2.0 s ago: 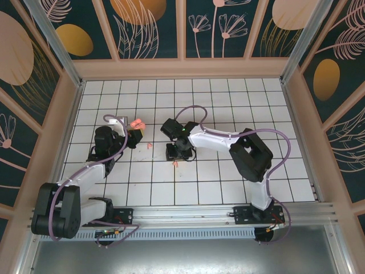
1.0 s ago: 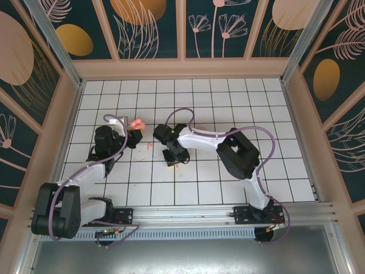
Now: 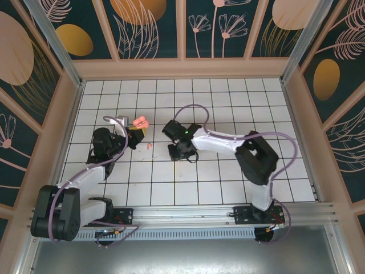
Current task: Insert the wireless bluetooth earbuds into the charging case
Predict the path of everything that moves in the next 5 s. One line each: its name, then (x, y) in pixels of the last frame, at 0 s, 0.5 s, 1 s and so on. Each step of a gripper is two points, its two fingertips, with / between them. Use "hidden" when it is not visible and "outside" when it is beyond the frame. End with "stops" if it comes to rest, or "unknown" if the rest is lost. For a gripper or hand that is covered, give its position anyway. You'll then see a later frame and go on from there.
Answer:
pink charging case: (140, 123) (154, 130) (161, 134) (159, 132) (158, 131) (158, 131) (158, 131) (158, 130) (157, 129) (154, 126) (138, 121)
pink earbud: hidden hidden hidden hidden (161, 126) (159, 127) (159, 127) (159, 127) (159, 127) (155, 125) (139, 119)
robot's left gripper: (142, 128)/(144, 129) (155, 134)/(157, 137) (162, 137)/(163, 139) (161, 135)/(163, 138) (161, 134)/(162, 137) (160, 134)/(162, 137) (160, 134)/(162, 137) (160, 134)/(162, 137) (160, 133)/(162, 136) (159, 132)/(161, 134) (138, 124)/(140, 124)
robot's right gripper: (175, 157)/(180, 156) (180, 128)/(184, 127) (174, 120)/(177, 119) (166, 124)/(169, 122) (163, 125)/(166, 123) (160, 129)/(164, 126) (163, 127)/(166, 124) (161, 129)/(165, 126) (160, 129)/(166, 125) (165, 123)/(172, 118) (161, 124)/(169, 121)

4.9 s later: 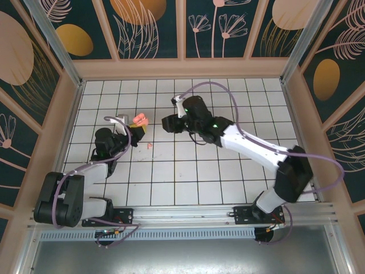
pink charging case: (140, 120) (131, 121) (123, 121) stops
pink earbud: (141, 119) (131, 119) (124, 119) stops
pink earbud: (149, 146) (149, 146) (149, 146) (149, 146) (151, 146) (154, 147) (156, 148) stops
robot's left gripper: (142, 125)/(144, 125) (126, 125)/(128, 124) stops
robot's right gripper: (164, 121)/(171, 119) (155, 136)/(162, 135) (144, 140)/(152, 139) (146, 143)/(153, 143) (149, 143)/(153, 143) (154, 146)/(157, 145) (164, 149)/(168, 148) (155, 141)/(162, 141) (155, 145)/(162, 144) (156, 147)/(162, 146) (156, 147)/(161, 147)

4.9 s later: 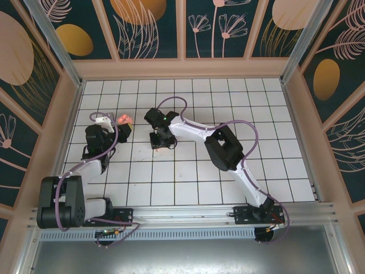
pink charging case: (125, 120) (127, 119) (141, 118) (162, 122) (176, 125) stops
pink earbud: (125, 119) (127, 117) (143, 117) (164, 121) (177, 124) hidden hidden hidden hidden hidden hidden
pink earbud: (158, 148) (162, 150) hidden hidden hidden hidden hidden hidden hidden hidden (175, 125)
robot's left gripper: (127, 125)/(129, 124) (127, 125)/(129, 124) (143, 122)/(145, 123) (168, 129)/(169, 131) (177, 129)/(178, 131) stops
robot's right gripper: (156, 147)/(161, 147) (159, 148)/(163, 148) (174, 135)/(178, 135) (185, 123)/(190, 122) (180, 121)/(184, 119) (176, 123)/(180, 121) (175, 124)/(179, 122) (174, 125)/(178, 123) (172, 128)/(178, 124) (173, 124)/(181, 120) (176, 122)/(182, 119)

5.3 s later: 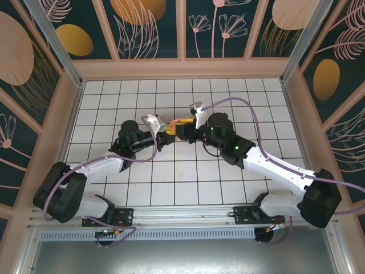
pink charging case: (177, 126) (178, 127) (178, 129) (179, 130) (179, 130) (179, 130) (181, 132) (181, 132) (182, 133) stops
pink earbud: (175, 126) (176, 128) (176, 130) (176, 130) (176, 130) (176, 130) (178, 133) (179, 134) hidden hidden hidden
robot's left gripper: (178, 129)/(179, 132) (178, 131)/(179, 134) (178, 133)/(180, 137) (178, 133)/(179, 137) (178, 134)/(179, 137) (177, 134)/(179, 137) (180, 134)/(181, 138) (182, 135)/(183, 139) stops
robot's right gripper: (175, 125)/(181, 121) (181, 126)/(186, 123) (176, 129)/(180, 126) (175, 130)/(178, 129) (176, 132)/(178, 131) (175, 132)/(178, 131) (192, 121)/(198, 117) (185, 127)/(190, 123) (184, 128)/(186, 125) (194, 131)/(198, 124) (195, 141)/(198, 131)

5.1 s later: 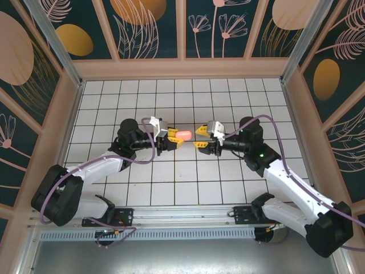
pink charging case: (183, 136) (184, 137) (184, 138) (188, 137) (193, 135) (192, 135) (187, 135) (182, 134) (183, 134) stops
robot's left gripper: (183, 136)/(183, 140) (183, 136)/(183, 140) (183, 137)/(184, 143) (179, 125)/(184, 145) (170, 123)/(181, 137) (154, 121)/(171, 127) (148, 122)/(166, 125) (147, 123)/(165, 126) (147, 123)/(165, 126) (146, 123)/(164, 126) (143, 123)/(162, 125)
robot's right gripper: (194, 143)/(196, 133) (188, 142)/(189, 132) (188, 139)/(188, 137) (192, 139)/(192, 137) (198, 136)/(199, 135) (194, 136)/(195, 135) (185, 134)/(186, 134) (183, 134)/(184, 135) (184, 134)/(186, 134) (185, 134)/(190, 135) (185, 132)/(192, 133)

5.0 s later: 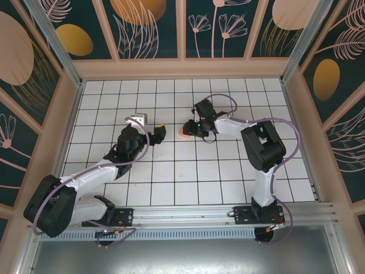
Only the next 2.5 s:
robot's left gripper: (143, 123)/(162, 125) (139, 123)/(159, 126) (132, 123)/(152, 126) (103, 125)/(125, 121) (98, 129)/(119, 125) (93, 127)/(114, 121)
robot's right gripper: (185, 132)/(192, 133) (186, 130)/(193, 131) (190, 119)/(209, 120) (229, 120)/(248, 124) (250, 127)/(269, 133) (248, 126)/(267, 130)

